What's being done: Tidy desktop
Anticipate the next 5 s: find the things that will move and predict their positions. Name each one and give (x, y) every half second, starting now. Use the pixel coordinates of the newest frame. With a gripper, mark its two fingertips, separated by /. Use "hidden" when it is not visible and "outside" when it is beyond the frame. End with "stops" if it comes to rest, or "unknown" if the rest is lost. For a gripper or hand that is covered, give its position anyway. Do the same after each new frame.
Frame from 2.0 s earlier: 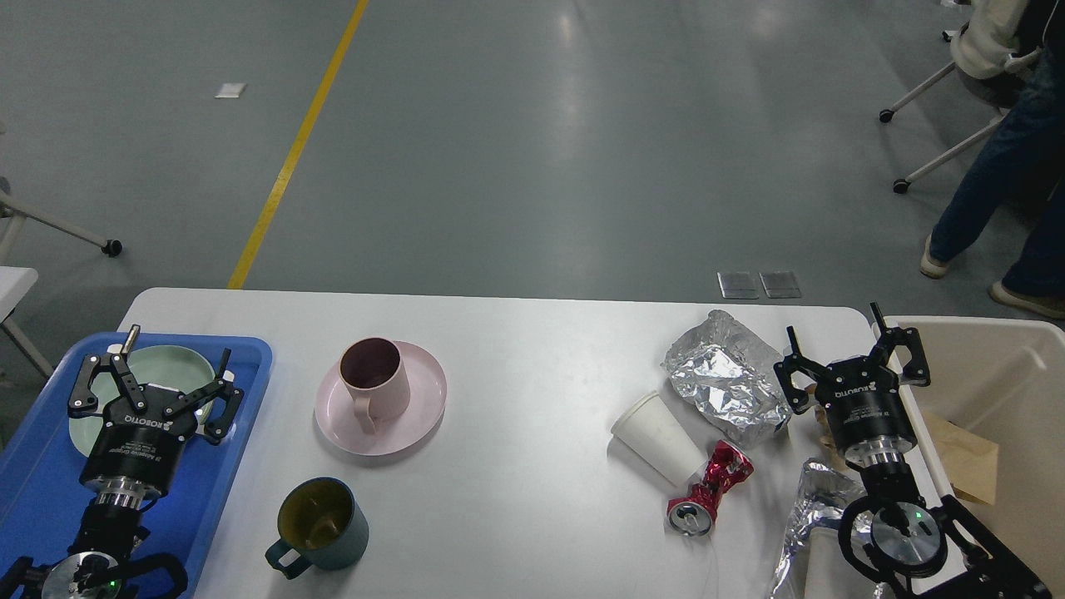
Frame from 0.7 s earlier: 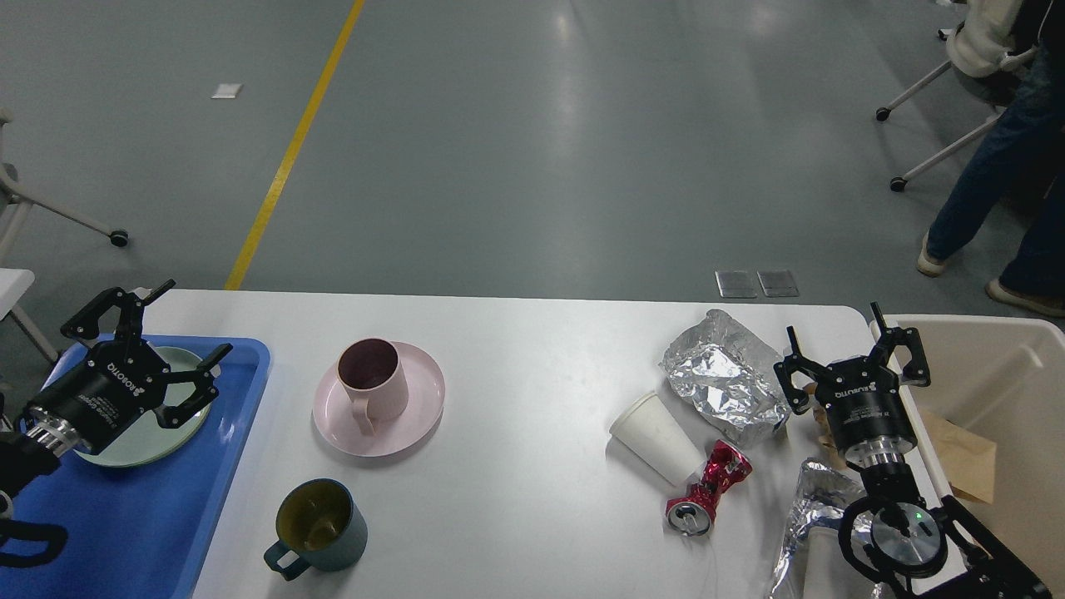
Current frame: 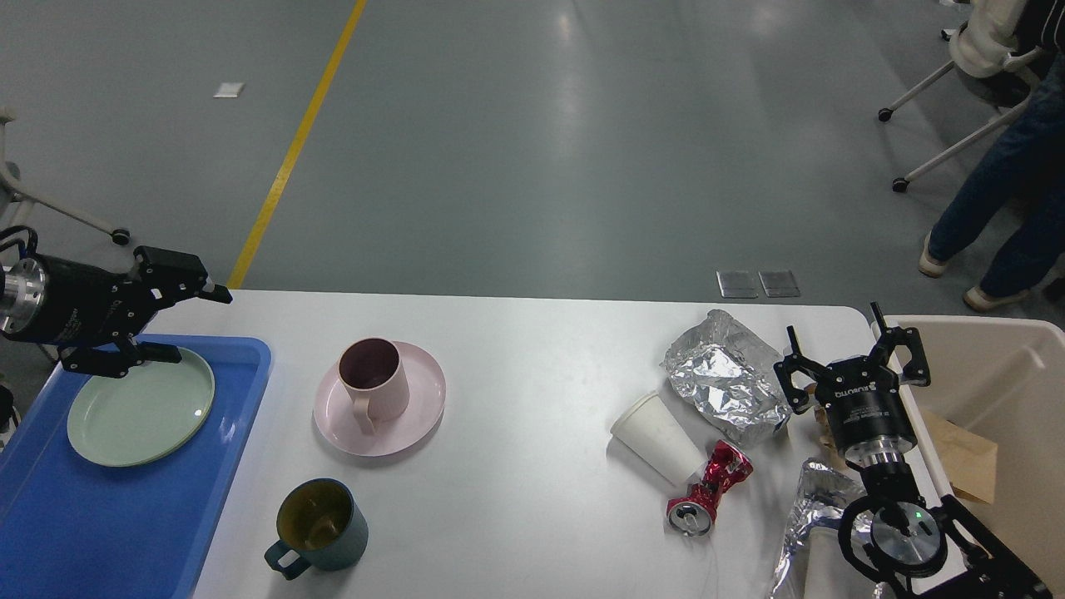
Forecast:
dark green mug: (319, 526) (319, 526) (319, 526) (319, 526) (319, 526) (319, 526) (321, 526) (316, 526) (311, 526) (271, 452) (200, 402)
robot's left gripper: (231, 293)/(176, 341) (332, 318)/(237, 319) (345, 354)/(229, 356) (334, 394)/(228, 399) (318, 471)/(237, 482) (326, 503)/(254, 512) (336, 519)/(302, 522) (286, 527)/(286, 527) (281, 530)/(281, 530) (252, 414)/(252, 414) (160, 400)/(160, 400)

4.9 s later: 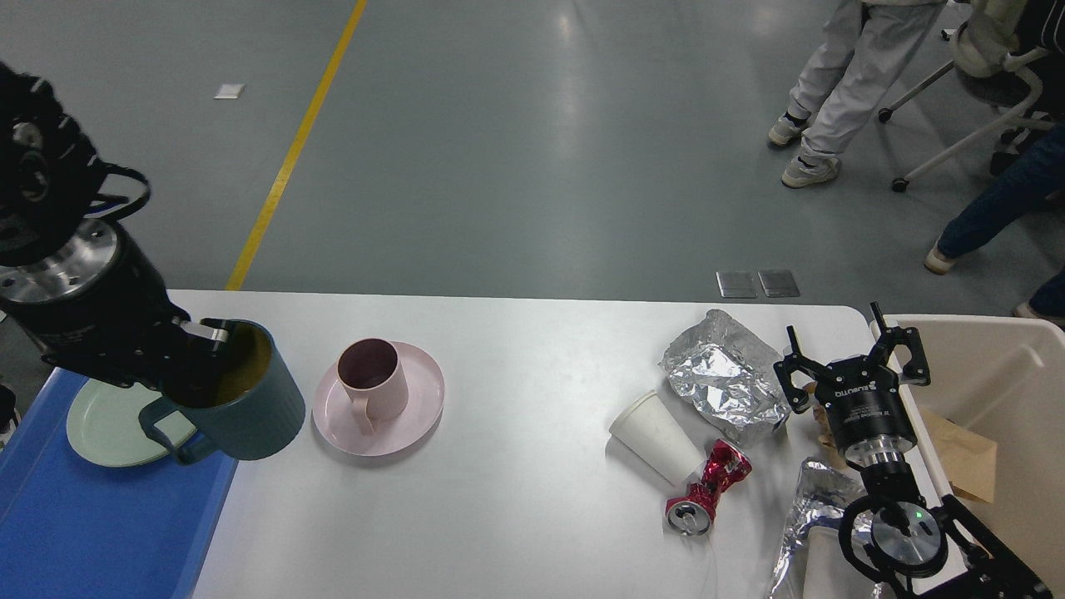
dark green mug: (233, 393) (78, 439) (18, 495) (5, 513) (9, 525) (16, 535) stops
robot's left gripper: (197, 393)/(197, 393) (17, 460)/(17, 460) outside outside outside outside outside (281, 301)/(179, 305) (360, 329)/(258, 338) (362, 306)/(278, 324) (382, 350)/(320, 375)

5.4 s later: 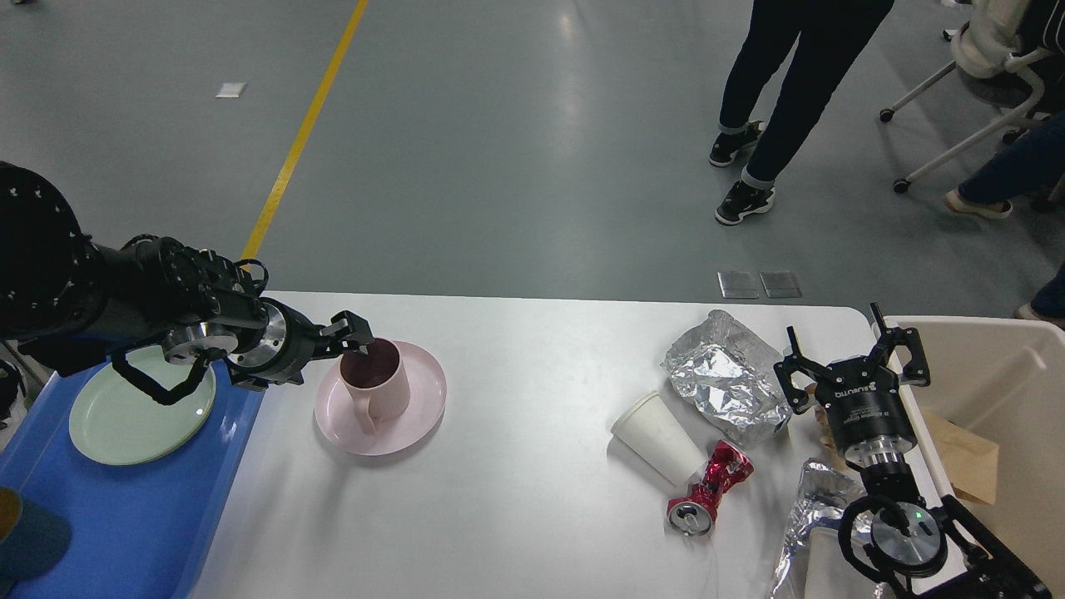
pink mug: (374, 381) (374, 381) (374, 383) (367, 391) (349, 394) (316, 372) (250, 345) (164, 370) (123, 458) (113, 523) (116, 524)
robot's left gripper: (358, 349)/(299, 373) (376, 355)/(324, 380) (373, 378)/(345, 390) (332, 400)/(332, 400) (330, 395)/(330, 395) (256, 351)/(256, 351) (210, 310)/(210, 310) (114, 377)/(114, 377) (63, 501)/(63, 501) (91, 524)/(69, 529) (118, 505)/(35, 525)

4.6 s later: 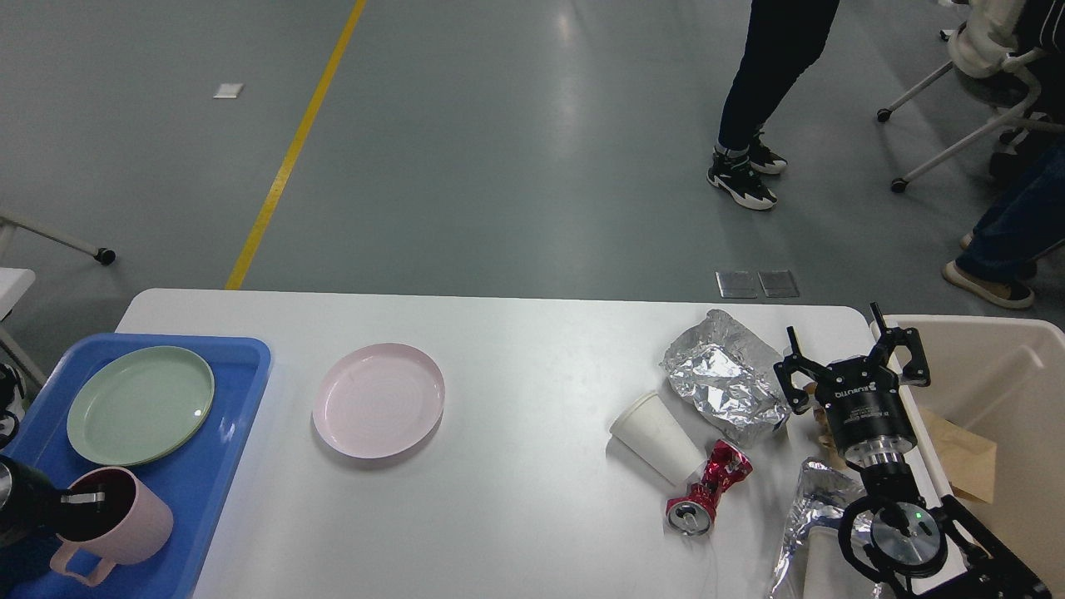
robot's left gripper: (112, 516)/(44, 534) (117, 507)/(34, 528) (75, 466)/outside (222, 309)/(120, 316) (325, 307)/(224, 321) (302, 325)/(225, 358) (341, 386)/(293, 434) (350, 396)/(306, 439) (350, 421)/(328, 443) (330, 443)/(327, 446) (346, 457)/(346, 457)

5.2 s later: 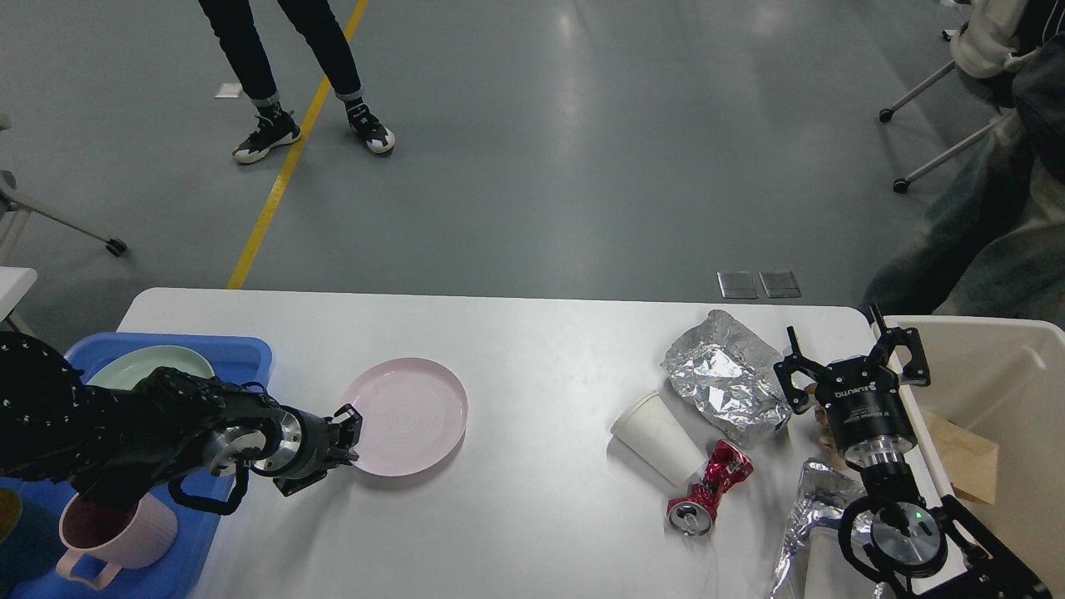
pink plate: (404, 416) (371, 374) (332, 323) (193, 304) (105, 343) (121, 373) (132, 388) (141, 403) stops
robot's left gripper: (346, 456)/(346, 456) (301, 399)/(301, 399) (270, 335)/(270, 335) (48, 342)/(48, 342) (35, 409)/(35, 409) (61, 421)/(61, 421) (78, 426)/(58, 445) (91, 398)/(35, 453) (129, 245)/(117, 311) (156, 179)/(222, 224) (181, 260)/(255, 290)

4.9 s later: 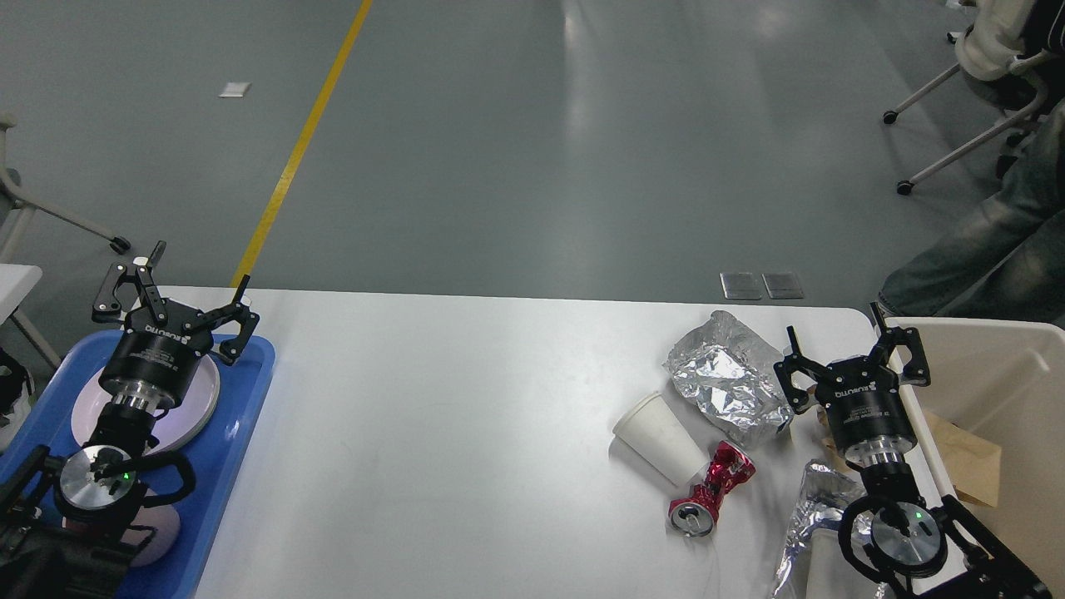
robot's left gripper: (172, 248)/(247, 279) (188, 275)/(261, 304) (183, 259)/(257, 288) (173, 296)/(248, 322) (167, 306)/(243, 331) stops
robot's right gripper: (865, 298)/(790, 321) (865, 298)/(790, 321) (865, 298)/(790, 321) (865, 298)/(790, 321) (865, 299)/(790, 321) (865, 298)/(790, 321) (865, 298)/(790, 320) (933, 236)/(852, 265) (877, 255)/(810, 293) (850, 257)/(784, 296) (872, 237)/(804, 276)

